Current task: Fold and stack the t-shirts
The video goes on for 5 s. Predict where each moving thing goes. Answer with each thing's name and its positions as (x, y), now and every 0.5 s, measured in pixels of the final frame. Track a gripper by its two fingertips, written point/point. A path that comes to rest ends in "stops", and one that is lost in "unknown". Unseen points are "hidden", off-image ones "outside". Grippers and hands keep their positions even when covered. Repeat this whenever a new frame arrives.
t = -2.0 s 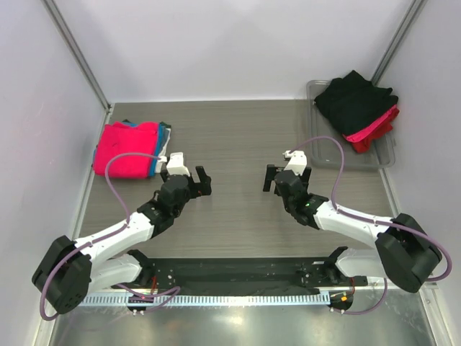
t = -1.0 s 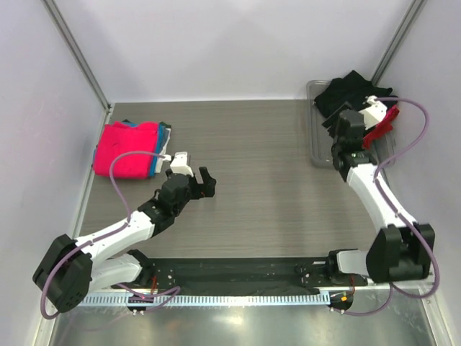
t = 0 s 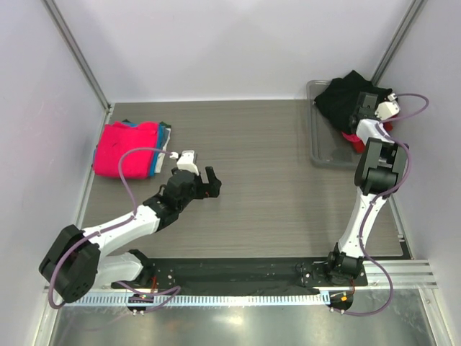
black t-shirt: (353, 102) (351, 101) (349, 99) (346, 110) (345, 110) (322, 115) (267, 128) (254, 138) (250, 141) stops
robot's right gripper: (359, 123)/(361, 125) (357, 111)/(358, 112) (354, 99)/(358, 104) (349, 104)/(356, 112) (355, 120)/(356, 122) (350, 93)/(350, 93) (338, 28)/(355, 47) (286, 137)/(293, 139) (279, 137)/(286, 138) (283, 127)/(292, 129) (282, 130)/(282, 130)

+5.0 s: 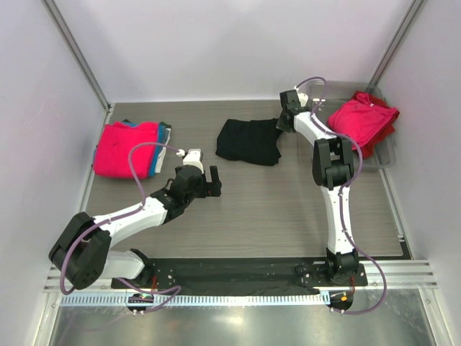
black t-shirt: (250, 141) (252, 144) (254, 147) (254, 147) (254, 147) (253, 147) (252, 142) (266, 122) (256, 153) (277, 167) (268, 175)
robot's left gripper: (197, 183)/(220, 183) (197, 183)/(220, 183) (197, 181)/(220, 181) (197, 181)/(220, 181) (197, 181)/(220, 181) (197, 181)/(220, 182) (197, 181)/(220, 182) (191, 177)/(215, 176) (199, 179)/(222, 178) (206, 164)/(226, 161) (216, 155)/(228, 153)
robot's right gripper: (282, 130)/(282, 130) (276, 101)/(276, 101) (287, 80)/(291, 81) (288, 147)/(297, 149) (287, 135)/(297, 137) (285, 139)/(288, 140) (278, 117)/(278, 117) (273, 78)/(273, 78) (274, 114)/(274, 114) (317, 156)/(317, 156) (318, 174)/(318, 174)

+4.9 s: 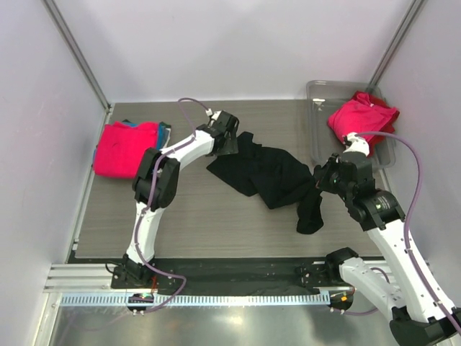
black t-shirt: (269, 175) (261, 175) (243, 169) (248, 182) (249, 184) (249, 184) (251, 182) (247, 185) stops
robot's left gripper: (214, 154)/(231, 152) (211, 156)/(212, 156) (166, 147)/(166, 147) (155, 192)/(174, 179) (162, 187)/(183, 175) (163, 182)/(184, 171) (163, 185)/(183, 174) (169, 192)/(189, 182) (187, 185)/(208, 180) (239, 181)/(258, 183) (266, 185)/(275, 188)
robot's right gripper: (316, 174)/(316, 174) (321, 172)/(321, 172) (330, 158)/(330, 158) (311, 179)/(328, 190) (276, 159)/(291, 161) (270, 157)/(280, 157) (283, 153)/(283, 153) (291, 189)/(292, 189) (287, 190)/(294, 191) (293, 187)/(293, 187) (295, 188)/(295, 188)

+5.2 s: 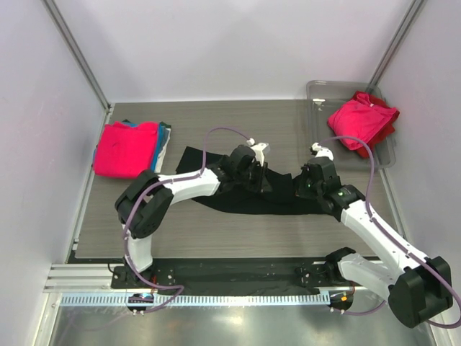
black t-shirt: (245, 186) (248, 193) (248, 205) (247, 206) (246, 205) (242, 193) (243, 177) stops
robot's left gripper: (271, 189)/(272, 190) (273, 224)/(273, 224) (261, 255)/(261, 255) (252, 256)/(252, 256) (254, 253)/(254, 253) (254, 247)/(254, 247) (249, 253)/(249, 253) (234, 244)/(248, 257) (212, 214)/(235, 218) (207, 211)/(231, 212) (202, 206)/(225, 204)
robot's right gripper: (296, 187)/(296, 187) (290, 184)/(303, 187) (279, 192)/(295, 194) (254, 198)/(271, 197) (254, 194)/(257, 194) (251, 130)/(251, 130) (260, 148)/(270, 149) (266, 197)/(282, 196) (288, 202)/(296, 203) (277, 195)/(299, 200) (254, 214)/(269, 215)

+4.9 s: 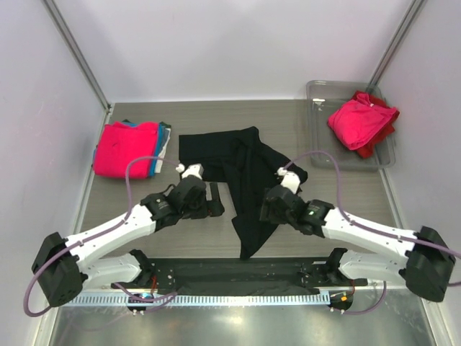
black t-shirt: (243, 178) (243, 178) (243, 178) (244, 177) (246, 170) (252, 168) (259, 170) (260, 170) (259, 170) stops
robot's left gripper: (200, 211)/(223, 208) (183, 205)/(203, 199) (166, 199)/(187, 190) (166, 202)/(187, 193) (168, 201)/(190, 193) (172, 185)/(194, 176) (179, 174)/(192, 167) (189, 161)/(198, 156) (195, 163)/(196, 163) (191, 155)/(191, 155) (194, 178)/(195, 178)
robot's right gripper: (259, 212)/(273, 214) (228, 215)/(239, 214) (227, 220)/(236, 218) (236, 219)/(236, 219) (283, 185)/(283, 185) (356, 194)/(356, 194) (375, 197)/(375, 197) (373, 197)/(373, 197) (374, 197)/(374, 197) (366, 193)/(366, 193) (338, 190)/(338, 190)

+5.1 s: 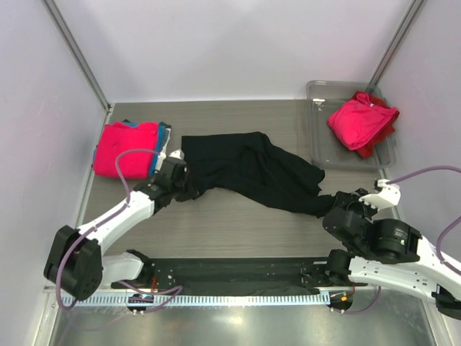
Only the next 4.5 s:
black t-shirt: (256, 172) (251, 174) (251, 174) (251, 174) (250, 172) (247, 167) (244, 161) (226, 160) stops
stack of folded t-shirts with pink top: (131, 149) (131, 149) (131, 149) (131, 149) (131, 149) (131, 149) (131, 149) (121, 152) (117, 154) (117, 154)
robot's left gripper: (198, 192)/(198, 192) (184, 216)/(199, 212) (186, 219)/(201, 217) (186, 220)/(200, 217) (198, 223)/(198, 222) (195, 172)/(196, 172) (186, 147)/(186, 147) (161, 146)/(161, 145) (175, 157)/(175, 157) (165, 129)/(165, 129)
robot's right gripper: (339, 193)/(339, 193) (339, 193)/(339, 193) (342, 194)/(342, 194) (342, 194)/(342, 194) (344, 194)/(344, 194) (307, 188)/(307, 188) (265, 186)/(265, 186) (242, 183)/(242, 183) (280, 166)/(280, 166) (287, 142)/(287, 142)

